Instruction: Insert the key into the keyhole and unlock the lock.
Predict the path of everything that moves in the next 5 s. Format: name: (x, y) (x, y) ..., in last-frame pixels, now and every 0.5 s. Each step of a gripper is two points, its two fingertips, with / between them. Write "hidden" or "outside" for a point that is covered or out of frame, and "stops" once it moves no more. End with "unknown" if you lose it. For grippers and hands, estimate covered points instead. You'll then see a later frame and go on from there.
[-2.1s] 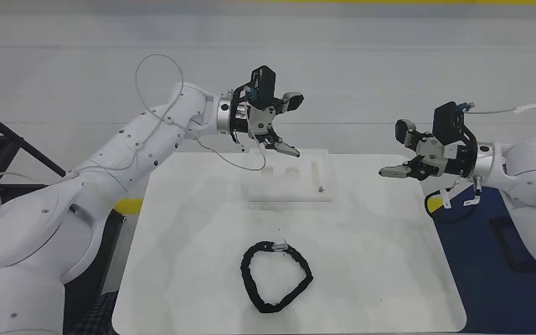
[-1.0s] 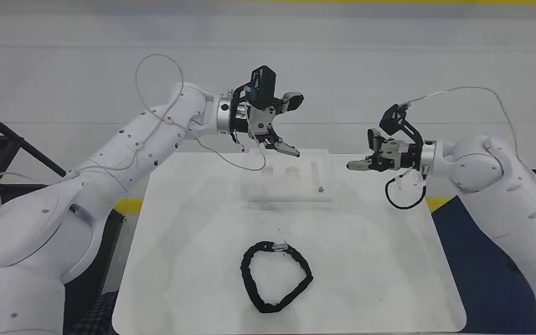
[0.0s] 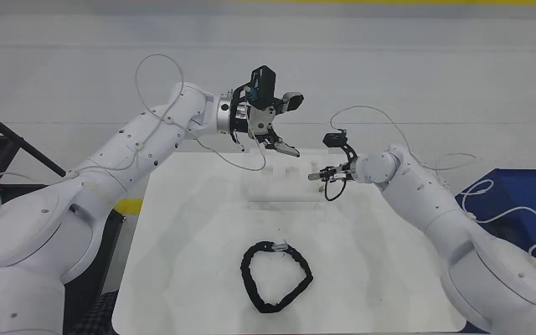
small silver key: (321, 189) (321, 189) (320, 189) (316, 188) (316, 188) (316, 188) (316, 188) (316, 188) (317, 186) (320, 181) (323, 176)
right gripper: (308, 178)/(323, 157) (304, 185)/(318, 165) (302, 191)/(315, 172) (307, 189)/(316, 178) (306, 190)/(315, 181) (308, 191)/(315, 183) (312, 188)/(314, 185) (313, 188)/(314, 185) (315, 186)/(317, 183) (319, 181)/(321, 177) (323, 175)/(325, 172)

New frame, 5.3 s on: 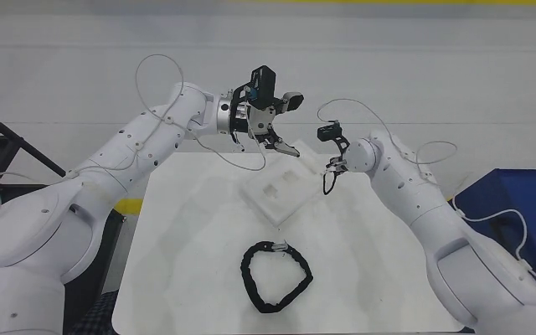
small silver key: (325, 173) (331, 169) (337, 166) (343, 163) stops
left gripper: (299, 155)/(302, 98) (299, 155)/(302, 98) (299, 155)/(302, 98) (299, 155)/(302, 98) (295, 183)/(302, 130) (292, 211)/(301, 163) (288, 235)/(300, 190) (285, 241)/(299, 199) (284, 248)/(296, 205) (273, 263)/(286, 221) (275, 261)/(286, 230)
right gripper: (326, 172)/(327, 168) (333, 169)/(335, 165) (341, 166)/(342, 162) (348, 163)/(349, 159) stops

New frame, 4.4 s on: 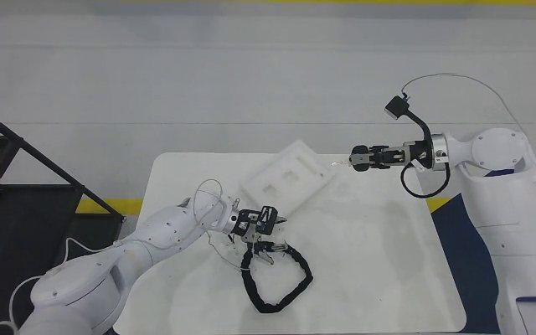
small silver key: (343, 163) (343, 163) (343, 163) (343, 163) (343, 163) (355, 168) (365, 174) (373, 178) (373, 178) (376, 200) (373, 202)
black sleeved chain lock: (276, 276) (276, 276) (276, 276) (276, 276) (281, 274) (296, 262) (311, 241) (325, 218) (326, 221) (327, 210) (332, 213)
left gripper: (273, 263)/(286, 219) (275, 261)/(286, 229) (277, 260)/(285, 238) (280, 252)/(283, 242) (293, 246)/(294, 240) (311, 239)/(312, 234) (329, 220)/(330, 215) (347, 202)/(348, 197) (347, 202)/(348, 197) (348, 195)/(348, 190) (351, 196)/(352, 191)
right gripper: (349, 163)/(350, 159) (349, 163)/(350, 159) (349, 163)/(350, 159) (349, 163)/(350, 159) (349, 163)/(350, 159) (360, 168)/(361, 164) (371, 175)/(371, 171) (379, 179)/(379, 176) (378, 178)/(379, 175) (380, 202)/(381, 198) (376, 204)/(377, 199)

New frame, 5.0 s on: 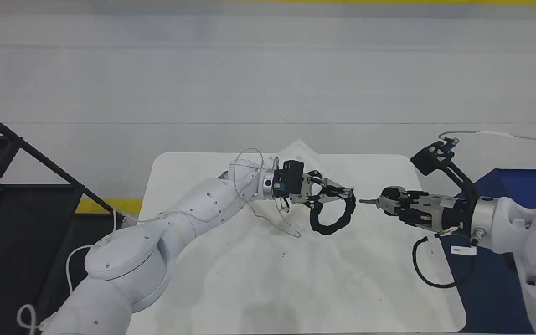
small silver key: (373, 202) (368, 198) (365, 198) (365, 197) (364, 196) (361, 197) (358, 197) (361, 189) (355, 181) (353, 184) (353, 188)
black sleeved chain lock: (332, 213) (334, 214) (333, 212) (333, 212) (333, 212) (333, 213) (334, 214) (333, 213) (324, 209) stops
left gripper: (351, 196)/(352, 191) (352, 198)/(353, 192) (353, 196)/(353, 191) (353, 196)/(354, 191) (354, 197)/(355, 192) (355, 197)/(356, 192) (356, 198)/(357, 193) (349, 194)/(350, 186) (337, 190)/(338, 179) (335, 192)/(336, 181) (337, 194)/(338, 184)
right gripper: (376, 204)/(377, 199) (372, 200)/(373, 197) (368, 200)/(369, 197) (368, 199)/(369, 195) (367, 198)/(368, 194) (364, 198)/(365, 194) (362, 198)/(362, 194) (358, 206)/(379, 174) (365, 219)/(392, 166) (363, 228)/(384, 169) (362, 233)/(378, 171)

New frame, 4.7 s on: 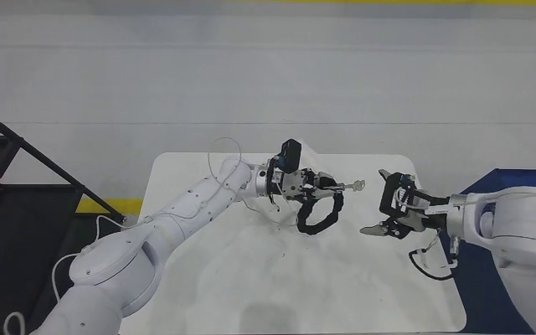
small silver key: (353, 186) (354, 189) (355, 192) (357, 196) (358, 201) (359, 205) (360, 207) (359, 206) (355, 209) (343, 222) (339, 237)
black sleeved chain lock: (320, 210) (321, 211) (322, 212) (323, 214) (324, 220) (325, 223) (325, 224) (326, 228) (327, 238) (318, 240) (317, 241)
left gripper: (335, 193)/(336, 182) (338, 196)/(339, 185) (340, 198)/(342, 189) (342, 202)/(344, 193) (343, 207)/(345, 198) (344, 211)/(346, 202) (345, 212)/(347, 203) (345, 213)/(347, 203) (341, 214)/(343, 205) (329, 224)/(331, 217) (326, 231)/(328, 220)
right gripper: (360, 231)/(379, 171) (363, 234)/(378, 172) (367, 237)/(376, 173) (367, 233)/(373, 178) (364, 218)/(366, 188) (361, 209)/(362, 197) (359, 209)/(360, 203) (354, 206)/(355, 202) (355, 208)/(360, 196) (370, 214)/(387, 172) (376, 209)/(394, 164)

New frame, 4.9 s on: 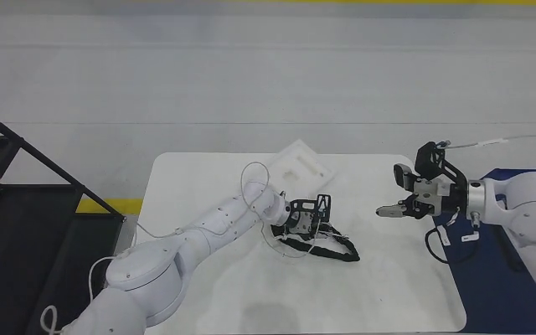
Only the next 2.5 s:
small silver key: (339, 236) (337, 240) (335, 245) stops
left gripper: (327, 236)/(330, 229) (318, 208)/(320, 185) (309, 181)/(310, 140) (297, 154)/(296, 102) (293, 152)/(291, 99) (292, 152)/(291, 100)
right gripper: (376, 212)/(394, 167) (377, 196)/(393, 152) (378, 180)/(393, 137) (376, 167)/(392, 126) (375, 164)/(393, 121) (375, 163)/(394, 121)

